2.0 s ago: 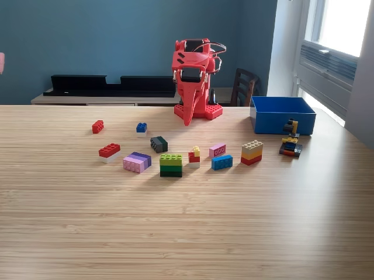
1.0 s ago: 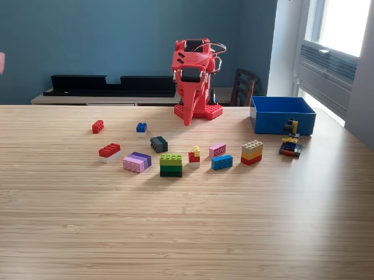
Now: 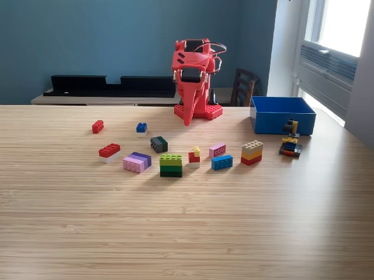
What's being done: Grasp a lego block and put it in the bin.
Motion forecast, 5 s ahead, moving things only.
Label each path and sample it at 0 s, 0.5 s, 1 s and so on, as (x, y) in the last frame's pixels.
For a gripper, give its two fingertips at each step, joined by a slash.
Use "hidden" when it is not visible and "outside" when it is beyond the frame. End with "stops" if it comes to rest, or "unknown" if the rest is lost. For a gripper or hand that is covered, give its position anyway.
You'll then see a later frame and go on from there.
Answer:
dark grey and green lego stack: (159, 144) (159, 144) (159, 144) (159, 144) (159, 144) (159, 144) (159, 144) (159, 144) (158, 144) (158, 144) (178, 135)
gripper: (186, 131)/(186, 130) (186, 131)/(186, 130) (186, 131)/(186, 130) (180, 119)/(178, 115) (169, 119)/(162, 115) (174, 125)/(159, 125) (173, 130)/(147, 131) (169, 136)/(144, 138) (166, 145)/(143, 148) (163, 152)/(155, 153) (169, 140)/(163, 142)

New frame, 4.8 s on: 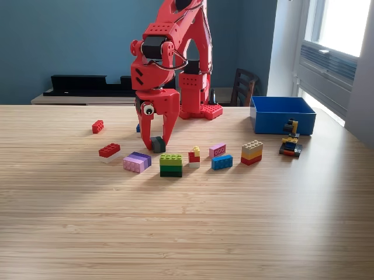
dark grey and green lego stack: (158, 145) (209, 120) (260, 96) (275, 88) hidden hidden hidden hidden hidden hidden hidden
gripper: (166, 151)/(159, 152) (184, 114)/(179, 115) (261, 97)/(264, 99) (281, 85)/(287, 86) (288, 89)/(295, 91) (285, 98)/(305, 106) (289, 91)/(290, 92) (239, 85)/(239, 85) (221, 100)/(221, 100) (217, 101)/(217, 101) (214, 110)/(214, 110)

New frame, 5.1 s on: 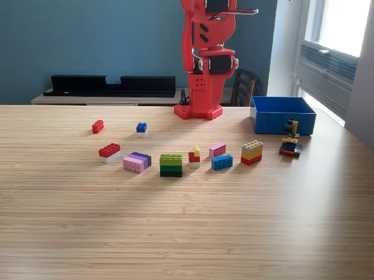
gripper: (214, 111)/(214, 111) (214, 113)/(214, 113) (215, 115)/(215, 115) (214, 116)/(214, 116) (194, 123)/(194, 123) (183, 123)/(183, 123) stops

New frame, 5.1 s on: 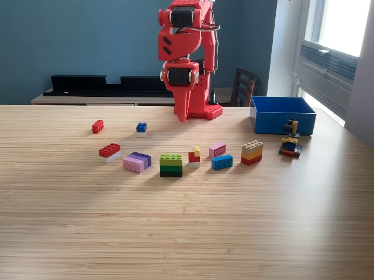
black and yellow lego model: (290, 140) (290, 140) (290, 140) (290, 140) (290, 140) (290, 140) (290, 140) (286, 139) (290, 126) (289, 97) (284, 94)
gripper: (183, 123)/(183, 123) (183, 123)/(183, 123) (196, 124)/(196, 124) (230, 123)/(245, 128) (267, 114)/(305, 110) (270, 137)/(305, 141) (274, 150)/(306, 157) (281, 150)/(292, 153) (282, 137)/(293, 141) (286, 105)/(298, 106) (272, 94)/(284, 95)

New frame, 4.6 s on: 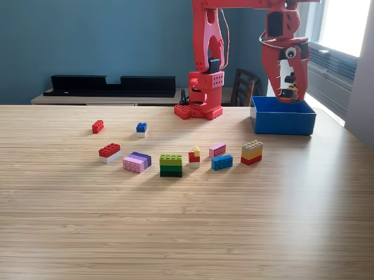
black and yellow lego model: (289, 90) (283, 95) (276, 100) (269, 106) (270, 109) stops
gripper: (284, 101)/(295, 102) (269, 95)/(279, 97) (268, 93)/(279, 95) (269, 92)/(293, 95) (271, 93)/(294, 96) (247, 100)/(262, 105) (240, 106)/(253, 113) (213, 111)/(216, 116) (145, 108)/(127, 108) (119, 108)/(102, 107) (111, 108)/(94, 105)

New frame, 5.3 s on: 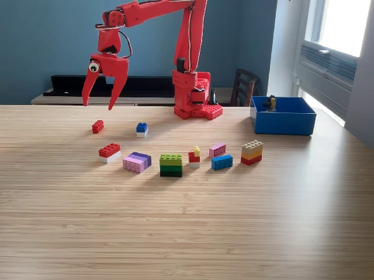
red lego brick: (98, 127) (98, 127) (107, 127) (109, 120) (138, 106) (214, 96) (276, 87) (284, 88) (283, 108) (282, 113) (282, 113)
gripper: (105, 111)/(89, 108) (108, 127)/(93, 126) (108, 129)/(105, 129) (104, 121)/(101, 121) (138, 111)/(135, 112) (250, 96)/(251, 97) (274, 88)/(276, 89) (286, 90)/(289, 90) (283, 93)/(302, 95) (270, 101)/(281, 105) (251, 105)/(259, 109)

